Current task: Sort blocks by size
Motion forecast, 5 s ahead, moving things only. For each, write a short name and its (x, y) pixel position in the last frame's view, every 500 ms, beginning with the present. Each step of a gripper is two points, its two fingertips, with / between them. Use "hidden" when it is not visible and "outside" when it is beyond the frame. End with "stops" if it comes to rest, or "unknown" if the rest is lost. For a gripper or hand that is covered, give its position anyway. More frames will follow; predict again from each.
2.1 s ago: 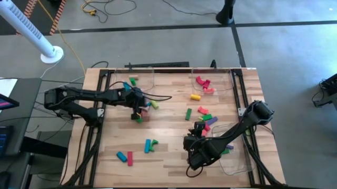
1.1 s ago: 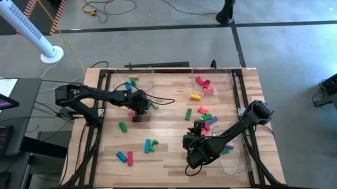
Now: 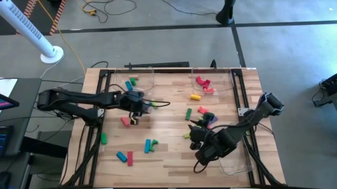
natural wooden block: (144, 118) (145, 123) (143, 129) (131, 134) (135, 131) (141, 126) (146, 122) (151, 119) (155, 114) (157, 111) (158, 111)
coral red cylinder: (125, 122) hidden hidden (135, 115) (138, 113) (141, 111) (143, 109) (144, 109) (144, 109) hidden hidden
robot's left gripper: (150, 111)/(149, 113) (153, 119)/(152, 121) (146, 134)/(144, 136) (131, 137)/(130, 138) (140, 133)/(139, 135) (152, 126)/(151, 128) (151, 122)/(150, 124) (151, 121)/(150, 123) (157, 114)/(156, 117) (160, 113)/(159, 115) (160, 113)/(159, 115)
robot's right gripper: (189, 124)/(191, 119) (189, 121)/(192, 114) (187, 122)/(191, 114) (186, 125)/(188, 117) (183, 127)/(185, 119) (178, 124)/(179, 116) (173, 118)/(173, 110) (169, 112)/(170, 104) (165, 111)/(167, 100) (163, 117)/(165, 104) (157, 118)/(159, 106)

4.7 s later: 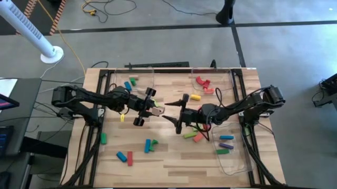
natural wooden block: (158, 111) (158, 111) (158, 112) (157, 113) (161, 114) (167, 114) hidden hidden hidden hidden hidden
robot's left gripper: (160, 113)/(159, 115) (160, 113)/(159, 116) (161, 113)/(160, 116) (160, 115)/(159, 117) (162, 115)/(160, 118) (164, 112)/(161, 118) (158, 127)/(155, 133) (156, 135)/(153, 141) stops
robot's right gripper: (162, 116)/(165, 104) (155, 118)/(157, 106) (156, 117)/(159, 107) (157, 116)/(159, 109) (159, 116)/(161, 110) (167, 115)/(169, 109) (196, 90)/(200, 85) (206, 81)/(209, 77) (205, 84)/(209, 81) (205, 88)/(209, 85) (203, 85)/(209, 81)

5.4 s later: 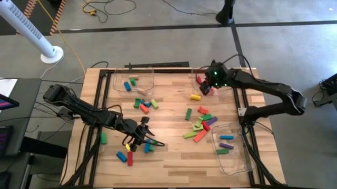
robot's left gripper: (154, 137)/(151, 143) (154, 137)/(151, 143) (154, 137)/(151, 143) (153, 137)/(150, 143) (149, 135)/(147, 140) (136, 136)/(134, 142) (132, 145)/(128, 150) (132, 147)/(128, 152) (130, 146)/(127, 150) (134, 152)/(131, 158) (136, 155)/(135, 161)
robot's right gripper: (199, 85)/(204, 80) (191, 112)/(192, 104) (187, 141)/(185, 131) (180, 149)/(177, 139) (176, 144)/(174, 135) (175, 144)/(174, 135) (175, 144)/(173, 135) (175, 144)/(173, 135) (175, 144)/(173, 135) (175, 145)/(173, 136) (177, 150)/(175, 141)

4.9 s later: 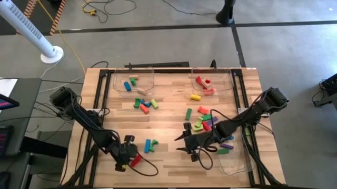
red rectangular block: (135, 161) hidden hidden hidden hidden (151, 140) (162, 138) (158, 132) (158, 128) stops
robot's left gripper: (135, 155)/(133, 161) (137, 155)/(138, 161) (142, 158)/(143, 164) (139, 157)/(140, 161) (143, 152)/(144, 154) (152, 133)/(153, 135) (165, 135)/(165, 137) (161, 131)/(161, 133) (161, 128)/(160, 130) stops
robot's right gripper: (177, 149)/(175, 140) (182, 155)/(179, 146) (186, 158)/(182, 150) (186, 159)/(183, 151) (186, 158)/(183, 150) (177, 151)/(174, 142) (169, 141)/(168, 132) (165, 132)/(165, 122) (159, 128)/(159, 119) (156, 126)/(157, 117) (156, 124)/(157, 118)

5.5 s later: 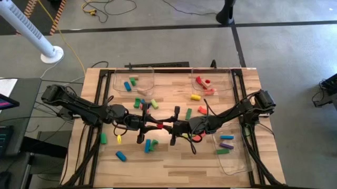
red rectangular block: (160, 125) (176, 127) (196, 132) (218, 140) (227, 139) (227, 139) (227, 138) (227, 138) hidden (227, 138) (227, 138)
robot's left gripper: (162, 127)/(162, 129) (159, 123)/(157, 130) (149, 132)/(146, 138) (145, 136)/(142, 143) (145, 136)/(141, 143) stops
robot's right gripper: (157, 124)/(158, 121) (171, 127)/(171, 124) (204, 134)/(204, 131) (224, 146)/(225, 143) (235, 147)/(237, 145) (235, 149)/(237, 144) (234, 149)/(238, 144) (234, 151)/(237, 145) (222, 148)/(224, 142) (199, 144)/(199, 137) (190, 134)/(190, 126)

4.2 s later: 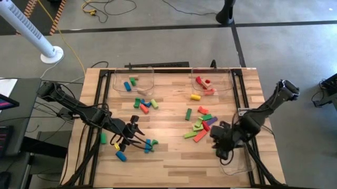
robot's left gripper: (144, 136)/(141, 143) (144, 136)/(141, 142) (144, 132)/(142, 139) (144, 131)/(142, 138) (143, 127)/(142, 133) (142, 120)/(142, 127) (141, 124)/(141, 131) stops
robot's right gripper: (212, 148)/(213, 142) (194, 141)/(194, 134) (185, 135)/(185, 128) (173, 141)/(172, 135) (161, 128)/(162, 122) (161, 121)/(162, 115) (173, 129)/(173, 123) (185, 131)/(185, 125) (198, 135)/(198, 129) stops

